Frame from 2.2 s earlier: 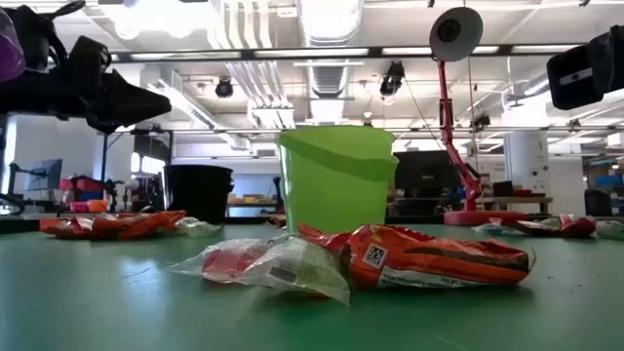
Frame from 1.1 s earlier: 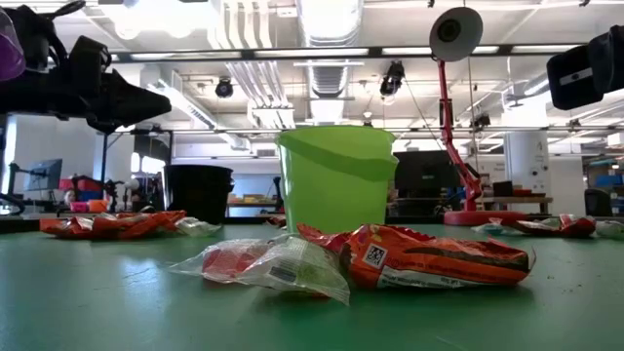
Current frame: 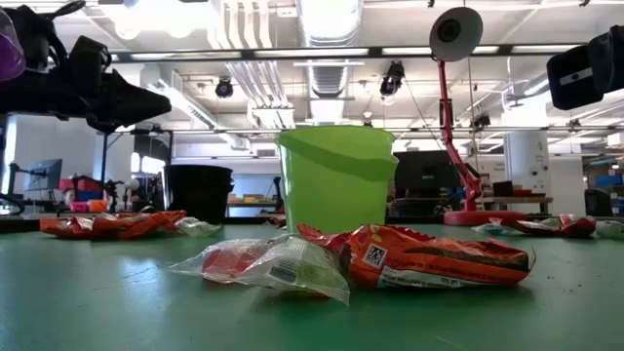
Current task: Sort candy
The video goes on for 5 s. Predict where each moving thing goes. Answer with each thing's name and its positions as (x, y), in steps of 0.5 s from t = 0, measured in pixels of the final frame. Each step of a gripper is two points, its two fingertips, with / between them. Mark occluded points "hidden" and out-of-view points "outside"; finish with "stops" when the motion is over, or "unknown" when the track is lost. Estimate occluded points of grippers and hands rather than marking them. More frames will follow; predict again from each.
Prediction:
robot's left gripper: (171, 109)/(170, 103) (171, 109)/(170, 103) (171, 109)/(170, 103) (171, 109)/(170, 104) (170, 107)/(171, 102) (168, 99)/(170, 92) (170, 104)/(172, 96) (169, 118)/(174, 110) (174, 104)/(179, 89) (172, 77)/(174, 63) (165, 87)/(168, 76)
robot's right gripper: outside/(622, 50) outside/(622, 48) (560, 8)/(533, 34) (511, 47)/(511, 48) (498, 65)/(498, 65) (497, 74)/(497, 74) (497, 77)/(497, 77) (497, 81)/(497, 81) (497, 81)/(497, 81) (496, 76)/(496, 76) (494, 17)/(494, 17)

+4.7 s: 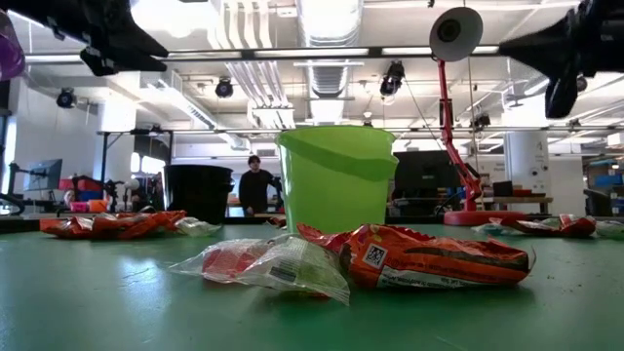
orange candy packet: (158, 218) (158, 218) (158, 218) (158, 219) (157, 219) (156, 219) (157, 217) (166, 194) (183, 140) (186, 116) (189, 143)
robot's left gripper: (168, 70)/(170, 58) (159, 109)/(163, 98) (160, 134)/(164, 121) (155, 161)/(156, 154) (171, 185)/(169, 181) (161, 219)/(163, 220) (154, 231)/(156, 233) (164, 218)/(164, 218) (197, 132)/(198, 132) (190, 117)/(190, 117) (195, 153)/(196, 153)
robot's right gripper: (495, 52)/(495, 52) (492, 9)/(492, 9) outside outside outside outside outside outside outside outside outside

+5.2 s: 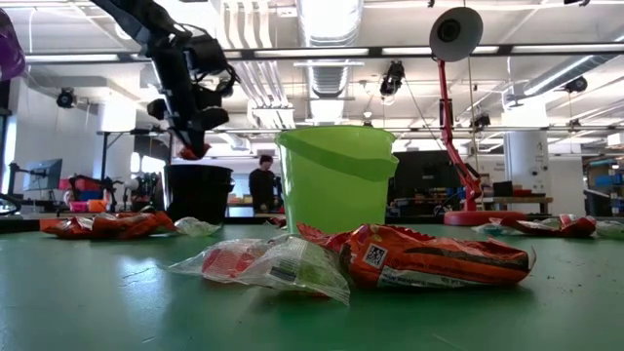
robot's left gripper: (199, 155)/(200, 156) (203, 143)/(209, 143) (217, 118)/(222, 115) (215, 100)/(219, 97) (212, 100)/(216, 97) (211, 101)/(215, 98) (206, 110)/(210, 107) (206, 111)/(209, 108) (202, 113)/(206, 110) (196, 115)/(200, 112) (196, 114)/(200, 112)
robot's right gripper: outside outside outside outside/(484, 5) (505, 67)/(516, 78) (527, 109)/(538, 113) (541, 129)/(551, 130) (527, 140)/(527, 140) (542, 168)/(535, 169) (539, 191)/(537, 189) (558, 201)/(557, 199)

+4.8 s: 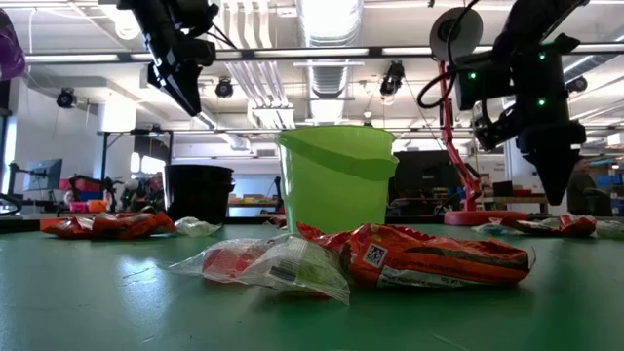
candy in clear wrapper: (554, 223) (554, 223) (553, 220) (553, 217) (552, 214) (468, 159) (410, 131) (368, 122) (349, 114) hidden hidden
robot's right gripper: (558, 200)/(556, 198) (553, 207)/(553, 205) (559, 224)/(559, 221) (563, 236)/(563, 234) (546, 215)/(546, 215) (463, 163)/(463, 163) (396, 122)/(396, 122) (359, 122)/(359, 122) (342, 114)/(342, 115) (339, 107)/(341, 117) (340, 125)/(345, 128)

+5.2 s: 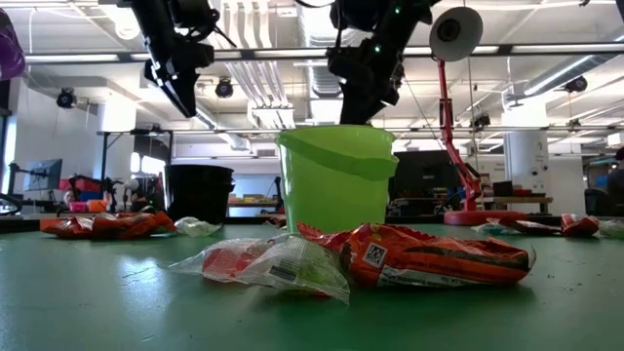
robot's left gripper: (189, 117)/(193, 116) (196, 112)/(200, 112) (191, 114)/(196, 115) (189, 129)/(194, 131) (185, 123)/(190, 125) (186, 116)/(191, 118) (189, 93)/(194, 94) (182, 98)/(187, 99) (183, 98)/(188, 99) (197, 98)/(200, 97) (213, 93)/(216, 89)
robot's right gripper: (344, 131)/(351, 133) (356, 140)/(365, 141) (347, 133)/(356, 134) (337, 124)/(346, 126) (327, 125)/(336, 126) (325, 114)/(335, 117) (335, 103)/(343, 105) (335, 103)/(344, 105) (337, 106)/(346, 108) (340, 108)/(348, 110) (334, 105)/(343, 108)

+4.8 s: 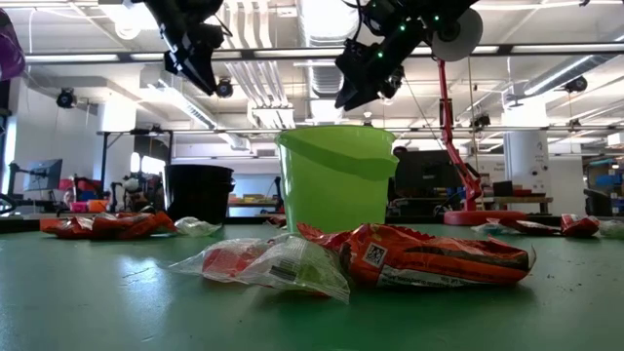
robot's left gripper: (211, 94)/(215, 90) (218, 88)/(220, 83) (211, 87)/(213, 81) (207, 87)/(208, 81) (195, 105)/(197, 99) (200, 113)/(201, 107) (199, 113)/(200, 107) (199, 115)/(200, 110) stops
robot's right gripper: (336, 106)/(344, 109) (348, 119)/(355, 120) (365, 126)/(373, 127) (352, 118)/(360, 122) (334, 131)/(344, 139) (335, 174)/(342, 181) (336, 193)/(341, 199) (334, 201)/(337, 204) (337, 212)/(340, 215) (340, 222)/(342, 224) (340, 226)/(341, 227)

